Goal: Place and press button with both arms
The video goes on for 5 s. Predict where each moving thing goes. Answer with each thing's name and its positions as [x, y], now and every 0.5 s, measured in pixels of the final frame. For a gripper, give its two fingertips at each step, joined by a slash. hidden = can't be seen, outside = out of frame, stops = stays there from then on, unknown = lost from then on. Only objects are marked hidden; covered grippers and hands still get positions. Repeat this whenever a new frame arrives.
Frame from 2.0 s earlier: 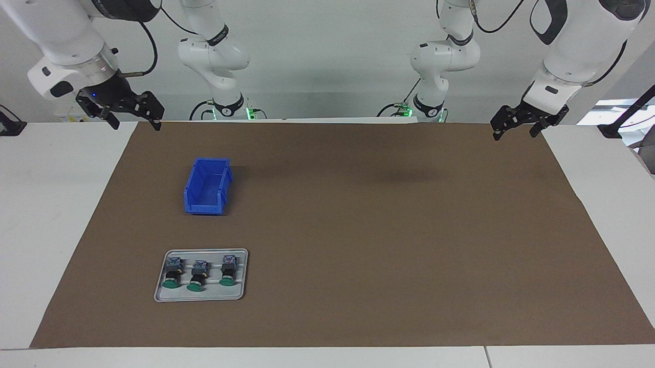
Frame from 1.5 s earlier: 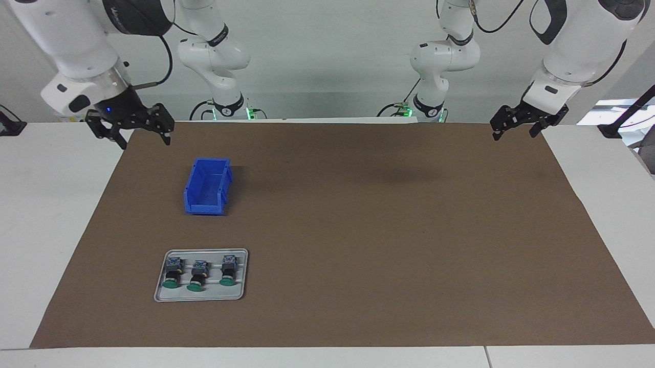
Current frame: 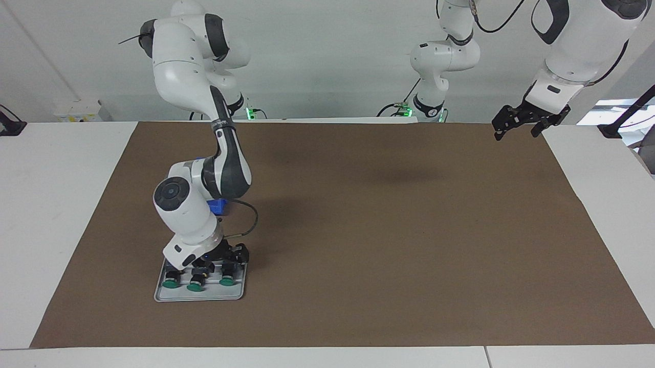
green push button: [228, 270] [228, 270] [231, 261] [303, 223] [330, 207] [336, 200] [337, 203] [337, 212] stops
robot's right gripper: [214, 270]/[241, 267] [220, 269]/[239, 267] [227, 259]/[240, 258] [304, 215]/[315, 220] [340, 193]/[348, 202] [338, 190]/[345, 199] [336, 197]/[340, 207] [338, 208]/[340, 218] [338, 206]/[341, 223] [319, 198]/[328, 223] [221, 184]/[245, 201]

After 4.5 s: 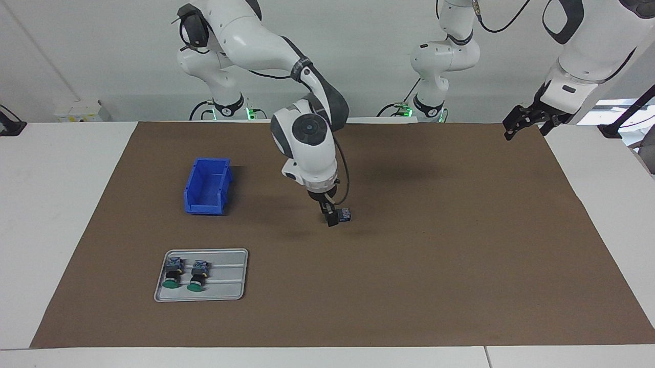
robot's left gripper: [510, 137]/[543, 132] [504, 140]/[535, 132] [481, 148]/[506, 134] [458, 162]/[476, 143] [410, 194]/[416, 170] [369, 216]/[372, 190] [344, 225]/[345, 200] [337, 228]/[336, 203] [332, 230]/[331, 207] [332, 227]/[332, 215] [332, 226]/[331, 217]
robot's right gripper: [324, 199]/[332, 224] [229, 185]/[252, 203] [143, 162]/[177, 168] [133, 127]/[169, 131] [128, 132]/[165, 135] stops

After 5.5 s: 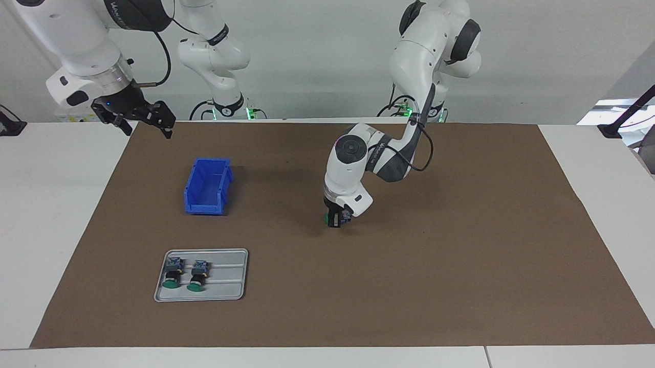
green push button: [338, 218] [347, 211] [356, 205] [363, 201] [367, 201] [371, 202] stops
robot's left gripper: [332, 225]/[332, 216] [354, 216]/[354, 206] [360, 207]/[359, 197] [361, 206]/[360, 196] [365, 207]/[363, 198] [373, 206]/[370, 198] [370, 210]/[367, 202] stops

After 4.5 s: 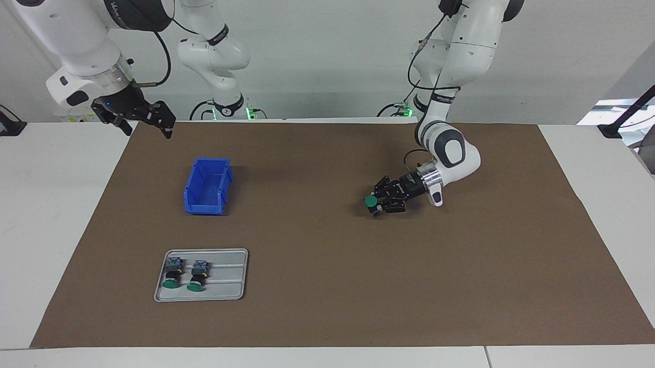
robot's left gripper: [370, 211]/[367, 203] [371, 211]/[367, 204] [375, 215]/[367, 201] [380, 217]/[369, 197] [387, 217]/[374, 196] [390, 209]/[377, 188] [403, 209]/[396, 187] [418, 206]/[421, 186] [408, 200]/[425, 184] [387, 194]/[397, 189] [380, 195]/[380, 195]

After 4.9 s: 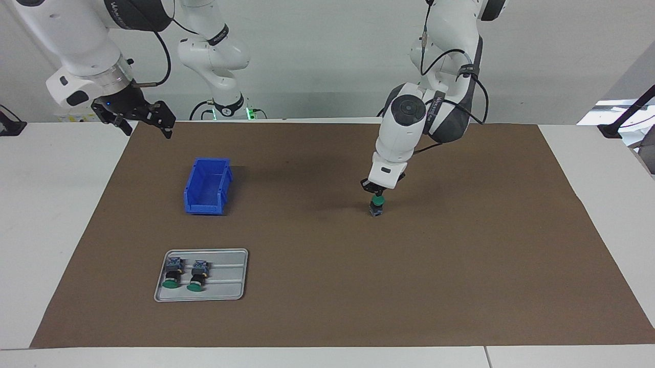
robot's left gripper: [379, 194]/[379, 194] [379, 198]/[380, 198] [379, 199]/[379, 199] [379, 201]/[379, 201] [379, 201]/[379, 201] [385, 197]/[390, 195] [427, 194]/[451, 183] [481, 167]/[509, 161] [502, 143]/[533, 138] [506, 133]/[537, 128] [506, 133]/[537, 128]
robot's right gripper: [131, 133]/[168, 135] [131, 133]/[168, 135] [131, 133]/[168, 135] [131, 133]/[168, 135] [131, 133]/[168, 135] [131, 133]/[168, 135] [134, 131]/[171, 133] [200, 144]/[237, 138] [333, 175]/[366, 170] [367, 199]/[395, 194] [365, 205]/[391, 200]

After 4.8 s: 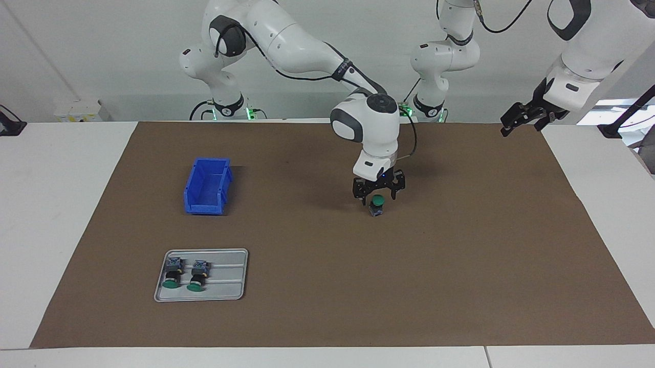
green push button: [377, 205] [376, 206] [364, 207] [322, 202] [235, 184] [203, 181] [204, 187] [206, 193] stops
robot's right gripper: [364, 204]/[391, 199] [365, 207]/[389, 202] [368, 210]/[377, 208] [314, 210]/[325, 209] [222, 181]/[234, 180] [191, 180]/[202, 180] [201, 188]/[211, 188] [195, 189]/[217, 188] [177, 173]/[207, 170] [121, 125]/[158, 124] [112, 126]/[150, 125]

